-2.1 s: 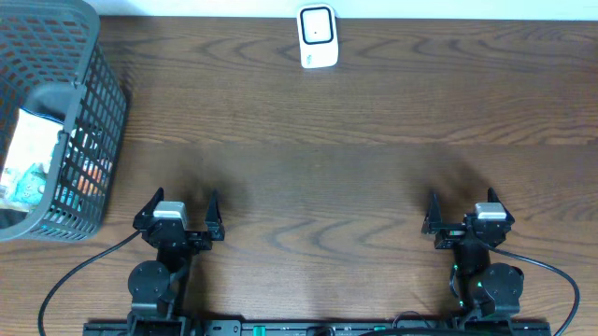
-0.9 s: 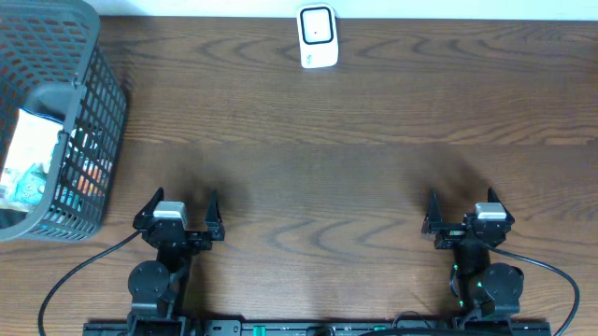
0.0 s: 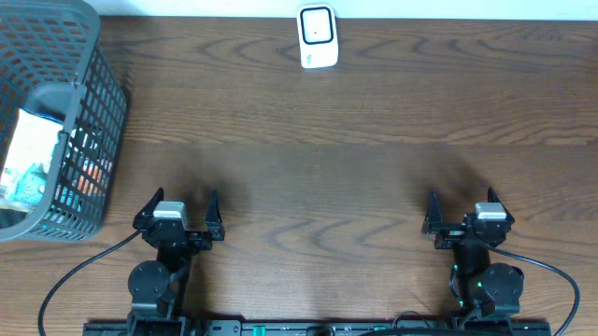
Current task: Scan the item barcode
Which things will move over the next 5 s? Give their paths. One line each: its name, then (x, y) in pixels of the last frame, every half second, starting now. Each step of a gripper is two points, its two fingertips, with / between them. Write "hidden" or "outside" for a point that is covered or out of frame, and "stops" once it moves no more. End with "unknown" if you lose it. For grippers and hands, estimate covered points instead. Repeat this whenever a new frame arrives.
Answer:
robot's left gripper: (166, 190)/(214, 192) (166, 190)/(214, 192) (184, 191)/(222, 191) (161, 171)/(200, 182) (126, 122)/(183, 116) (105, 49)/(174, 48) outside/(26, 41) outside/(17, 100) (9, 174)/(48, 140) (24, 192)/(58, 157) (33, 200)/(64, 165)

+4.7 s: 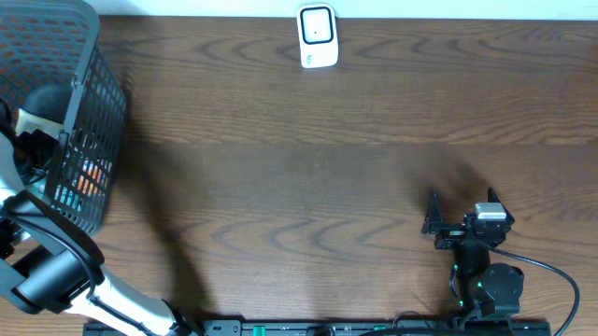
crinkled teal packet: (33, 185) hidden hidden (34, 172) (34, 172) (34, 172) hidden (13, 142) (88, 132) (213, 115) (337, 99)
robot's left gripper: (25, 196)/(57, 160) (40, 205)/(70, 172) (48, 189)/(54, 183) (2, 157)/(7, 150) (33, 179)/(44, 165) (29, 186)/(53, 158) (56, 189)/(66, 177) (37, 167)/(39, 164) outside (221, 22)/(225, 20) (333, 98)/(338, 98)

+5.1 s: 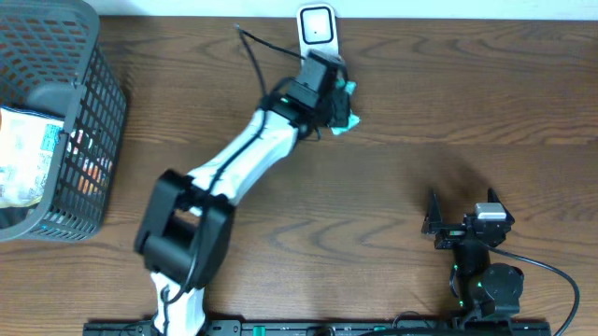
crinkled teal packet: (341, 106) (348, 118) stops
large white snack bag: (28, 158) (28, 158) (28, 158) (28, 158) (28, 158) hidden hidden hidden hidden (30, 39) (133, 32)
robot's left gripper: (339, 107)/(343, 107) (333, 99)/(355, 101) (215, 30)/(256, 29) outside outside/(20, 132) (17, 158)/(55, 151) (16, 168)/(53, 167) (30, 168)/(33, 168) (17, 90)/(19, 89) (11, 36)/(13, 34) (142, 30)/(144, 29)

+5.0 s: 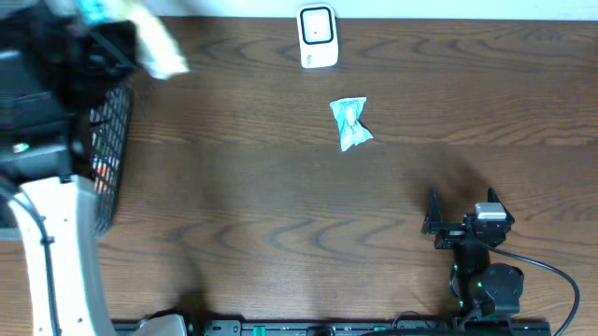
large white snack bag: (133, 32) (261, 86) (309, 126) stops
small teal tissue pack: hidden (68, 224) (68, 224) hidden hidden (68, 224) (68, 224) hidden hidden hidden (151, 30)
robot's left gripper: (142, 30)/(144, 29) (273, 92)/(275, 91) (284, 116)/(304, 110) (249, 80)/(273, 72) (45, 69)/(77, 38) outside/(8, 117) (41, 223)/(56, 184) (57, 231)/(69, 202) (57, 211)/(58, 208) outside (153, 27)/(157, 25)

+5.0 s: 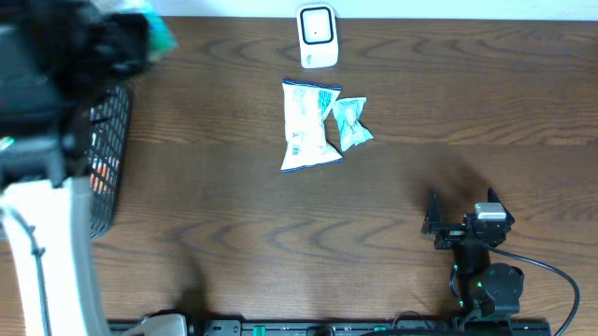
small teal tissue pack: (151, 30) (205, 74) (259, 118) stops
robot's left gripper: (153, 27)/(157, 25) (245, 83)/(249, 83) (250, 113)/(263, 114) (244, 114)/(269, 114) (235, 69)/(264, 69) (153, 23)/(187, 16) outside/(16, 32) (12, 134)/(25, 104) (43, 157)/(60, 133) (39, 182)/(66, 158) (66, 175)/(91, 155)

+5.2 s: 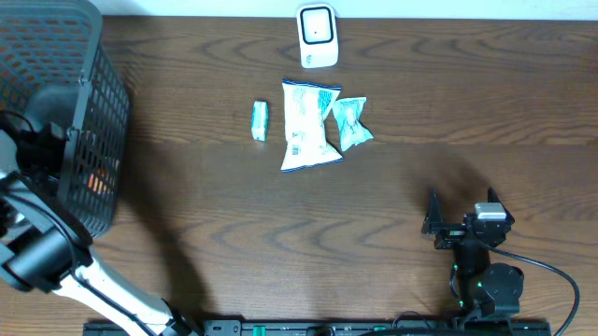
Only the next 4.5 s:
small orange pack: (99, 175) (97, 180) (63, 123) (28, 66) (97, 22) (216, 66) (221, 101) (223, 116) (221, 120) (222, 123)
robot's left gripper: (83, 186)/(106, 166) (96, 181)/(102, 176) (64, 153)/(66, 151) (6, 70)/(7, 67) (109, 21)/(111, 19) (214, 66)/(218, 65) (216, 97)/(219, 97) (222, 114)/(225, 114) (221, 114)/(229, 114) (211, 116)/(238, 116)

